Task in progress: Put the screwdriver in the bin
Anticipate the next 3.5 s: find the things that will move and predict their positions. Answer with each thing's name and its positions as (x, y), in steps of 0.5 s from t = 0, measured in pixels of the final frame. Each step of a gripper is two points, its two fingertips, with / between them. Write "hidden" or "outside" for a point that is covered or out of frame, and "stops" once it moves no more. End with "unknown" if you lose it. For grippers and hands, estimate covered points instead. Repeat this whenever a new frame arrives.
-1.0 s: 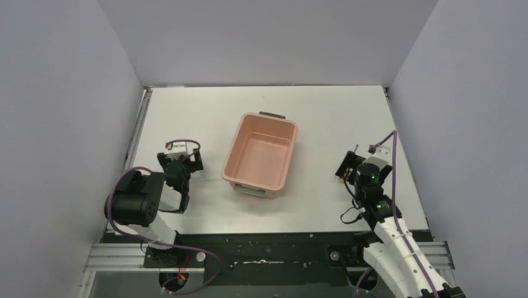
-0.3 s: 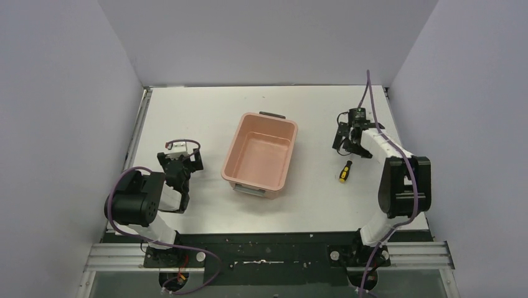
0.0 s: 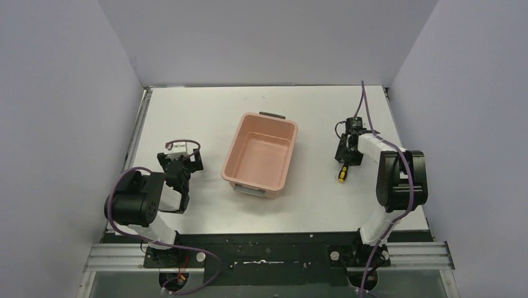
black and yellow screwdriver: (349, 164) (307, 147) (265, 129) (261, 143) (265, 161) (266, 166) stops
right gripper: (344, 162)/(352, 164) (303, 144)/(310, 145) (263, 126)/(268, 126) (253, 136)/(264, 135) (249, 149)/(270, 146) (255, 108)/(294, 102) (329, 124)/(370, 129) (331, 148)/(369, 156)

